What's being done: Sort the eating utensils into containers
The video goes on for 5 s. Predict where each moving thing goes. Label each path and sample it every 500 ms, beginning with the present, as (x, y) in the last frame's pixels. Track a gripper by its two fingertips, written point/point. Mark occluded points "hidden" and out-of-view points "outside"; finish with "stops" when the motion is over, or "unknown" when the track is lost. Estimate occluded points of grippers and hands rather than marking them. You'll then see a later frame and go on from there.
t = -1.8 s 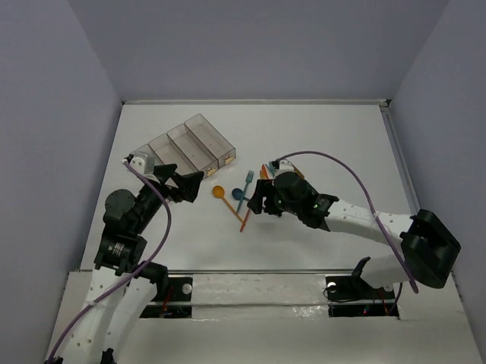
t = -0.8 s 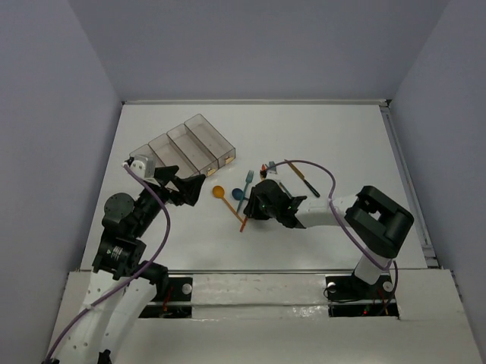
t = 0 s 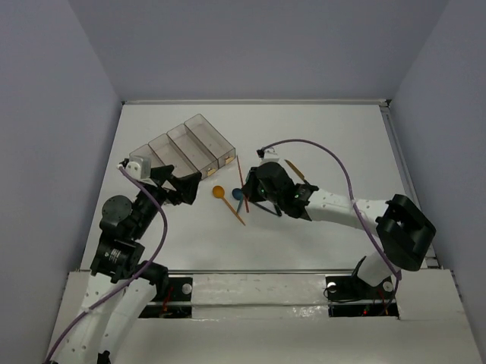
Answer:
red-orange chopstick: (243, 184) (194, 151) (170, 153) (176, 162) stops
teal chopstick: hidden (281, 184) (281, 184) (281, 184) (281, 184) (281, 184) (281, 184) (281, 184) (281, 182) (280, 174) (225, 159)
left gripper: (174, 166)/(201, 173) (139, 168)/(169, 163) (126, 172)/(155, 163) (129, 172)/(158, 164) (132, 171)/(161, 165) (135, 170)/(164, 165) (138, 169)/(168, 165) stops
right gripper: (242, 190)/(247, 196) (194, 157)/(199, 161) (170, 159)/(175, 163) (169, 161)/(179, 167) (197, 162)/(208, 171) (250, 181)/(259, 190) (276, 191)/(284, 198) (280, 188)/(289, 192) (283, 189)/(290, 191) (282, 180)/(287, 184) (228, 166)/(233, 171)

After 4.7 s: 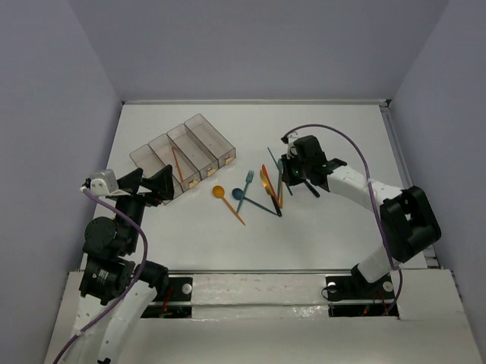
teal chopstick: (280, 171) (197, 152) (175, 152) (174, 164) (175, 174) stops
yellow-orange chopstick: (282, 187) (282, 187) (282, 187) (282, 187) (282, 187) (282, 187) (282, 187) hidden (274, 176) (227, 158) (177, 148)
right gripper: (282, 177)/(286, 181) (201, 161)/(206, 165) (177, 159)/(182, 164) (173, 165)/(182, 171) (203, 172)/(212, 178) (265, 193)/(274, 197) (278, 204)/(285, 205) (280, 202)/(286, 204) (273, 193)/(278, 196) (235, 174)/(240, 178) (185, 162)/(190, 166)

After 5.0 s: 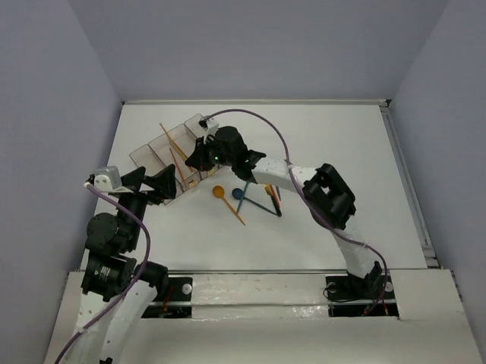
yellow-orange chopstick: (177, 148) (172, 153) (178, 165) stops
orange spoon: (229, 205) (229, 205) (229, 205) (229, 205) (228, 205) (224, 205) (202, 190) (162, 157) (155, 165) (157, 168) (154, 178)
right gripper: (185, 162)/(190, 166) (179, 165)/(184, 169) (186, 169)/(196, 175) (211, 192)/(220, 198) (227, 208)/(235, 214) (224, 209)/(229, 213) (201, 192)/(207, 197) (160, 162)/(165, 166) (155, 168)/(161, 172) (158, 170)/(167, 176) (181, 178)/(191, 185)

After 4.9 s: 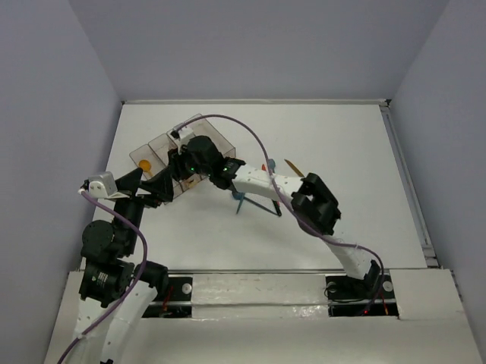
teal fork: (245, 191) (245, 191) (245, 191) (245, 191) (245, 191) (245, 192) (246, 192) (247, 189) (235, 167) (209, 149) (191, 141)
right gripper: (169, 174)/(179, 180) (230, 195)/(240, 203) (249, 194)/(257, 201) (247, 189)/(256, 193) (243, 187)/(252, 192) (243, 187)/(251, 191) (243, 189)/(250, 191) (243, 186)/(249, 188) (232, 166)/(237, 171) (206, 148)/(211, 154) (187, 138)/(193, 145)

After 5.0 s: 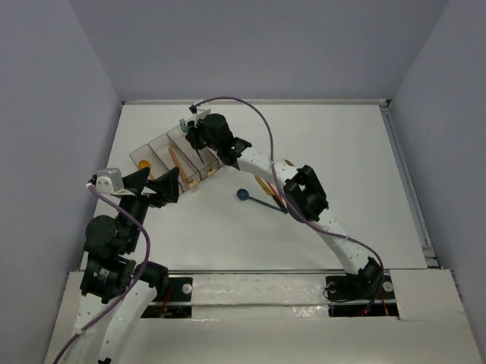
teal fork: (191, 141) (190, 151) (190, 156) (190, 156) (190, 156) (190, 156) hidden hidden (190, 156) stops
dark blue spoon: (260, 201) (260, 201) (260, 201) (260, 201) (246, 207) (184, 163) (162, 159) (162, 174) stops
right gripper: (187, 138)/(193, 145) (220, 163)/(230, 172) (245, 187)/(255, 197) (250, 198)/(260, 208) (243, 205)/(249, 210) (181, 162)/(186, 166) (159, 157)/(164, 162) (154, 164)/(163, 171) (171, 162)/(182, 172) (263, 168)/(273, 173) (273, 173)/(280, 176)

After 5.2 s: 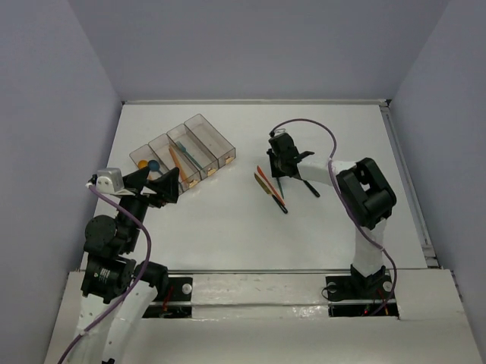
teal fork: (278, 177) (273, 152) (215, 128) (196, 136) (194, 151) stops
gold knife with dark handle: (302, 178) (302, 178) (302, 178) hidden hidden (302, 178) (303, 178) (302, 177) (292, 172) (257, 150) (219, 128)
right gripper: (273, 175)/(280, 177) (270, 152)/(275, 155) (211, 122)/(216, 126) (190, 131)/(196, 136) (186, 133)/(197, 141) (241, 150)/(251, 158) (305, 179)/(315, 182) (303, 183)/(311, 186) (290, 178)/(297, 181) (257, 157)/(263, 161) (220, 135)/(226, 140)

